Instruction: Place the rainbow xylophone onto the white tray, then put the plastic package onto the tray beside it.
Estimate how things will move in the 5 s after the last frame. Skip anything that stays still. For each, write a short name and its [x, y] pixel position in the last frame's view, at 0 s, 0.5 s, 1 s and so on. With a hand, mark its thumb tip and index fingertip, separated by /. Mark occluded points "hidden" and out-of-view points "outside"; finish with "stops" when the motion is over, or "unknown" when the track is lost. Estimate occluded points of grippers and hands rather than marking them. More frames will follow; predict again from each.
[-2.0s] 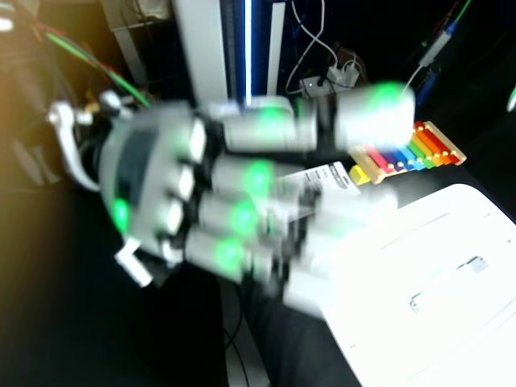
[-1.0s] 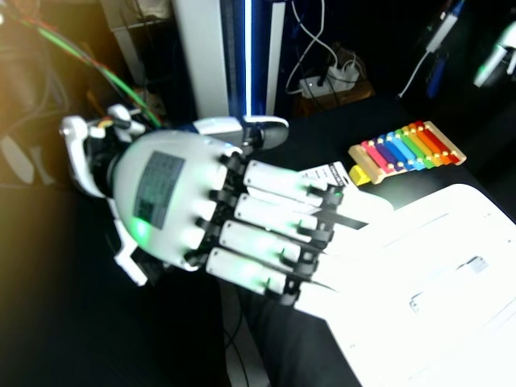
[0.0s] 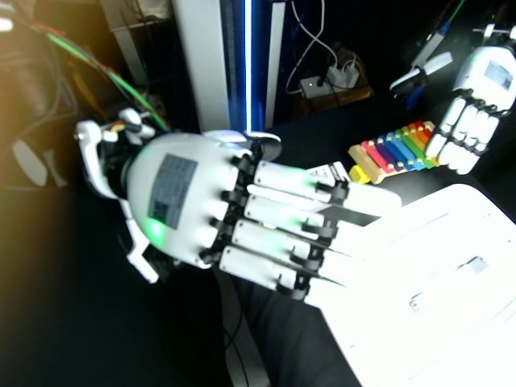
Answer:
rainbow xylophone: [407, 152] [407, 152] [406, 150] [404, 149] [409, 153] [408, 153] [419, 151] [443, 150] [485, 164] [503, 206] [502, 242]
left robot hand: [279, 143]/[399, 203] [285, 142]/[402, 198] [291, 141]/[406, 194] [296, 139]/[411, 187] [300, 134]/[410, 183] [298, 133]/[407, 177] [298, 135]/[406, 177] [300, 136]/[407, 178] [307, 136]/[414, 173] [306, 134]/[411, 176] [316, 130]/[429, 161]
right robot hand: [391, 88]/[428, 155] [382, 98]/[413, 171] [376, 105]/[404, 180] [374, 115]/[399, 185] [382, 129]/[400, 184] [381, 128]/[397, 178] [390, 127]/[404, 182] [414, 128]/[436, 181] [451, 146]/[493, 198] [472, 184]/[514, 234] [502, 216]/[514, 266]

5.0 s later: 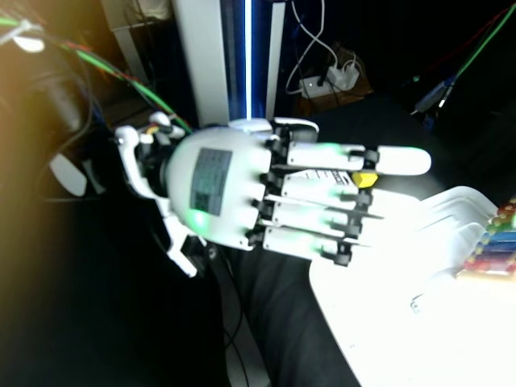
rainbow xylophone: [502, 242] [490, 248] stops
left robot hand: [316, 130]/[429, 161] [323, 129]/[440, 154] [323, 124]/[441, 137] [318, 110]/[435, 110] [306, 104]/[414, 121] [291, 106]/[398, 134] [280, 116]/[377, 160] [276, 122]/[367, 172] [268, 134]/[348, 182] [263, 144]/[335, 195] [260, 151]/[327, 207]
right robot hand: [502, 216]/[514, 266] [506, 234]/[514, 268] [500, 217]/[514, 251] [491, 176]/[514, 214] [487, 130]/[514, 170] [479, 111]/[514, 153] [470, 116]/[514, 156] [466, 122]/[514, 160] [465, 125]/[514, 163] [462, 126]/[514, 164] [459, 126]/[514, 165]

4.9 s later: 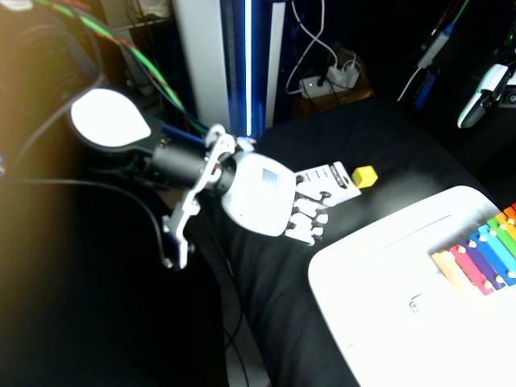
white plastic package: [302, 194] [302, 194] [305, 195] [308, 196] [291, 196] [289, 197] [287, 204] [305, 211] [323, 218] [371, 227] [408, 251]
left robot hand: [260, 150]/[327, 206] [262, 157]/[331, 207] [266, 166]/[333, 209] [272, 177]/[329, 214] [279, 185]/[307, 207] [280, 187]/[303, 206] [277, 192]/[300, 211] [296, 196]/[320, 214] [315, 201]/[340, 217] [364, 210]/[391, 223] [402, 234]/[431, 249]
right robot hand: [460, 126]/[514, 165] [458, 125]/[514, 165] [457, 125]/[514, 165] [455, 126]/[514, 165] [455, 126]/[514, 166] [453, 128]/[514, 168] stops

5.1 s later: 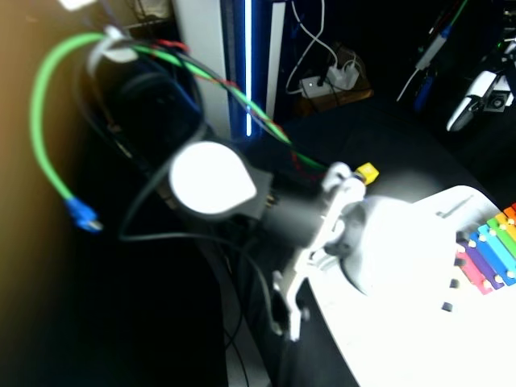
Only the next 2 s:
white plastic package: [413, 257] [408, 277] [395, 289] [391, 287] [390, 285]
left robot hand: [407, 241]/[436, 257] [407, 259]/[444, 281] [388, 270]/[421, 295] [380, 268]/[419, 296] [367, 264]/[430, 305]

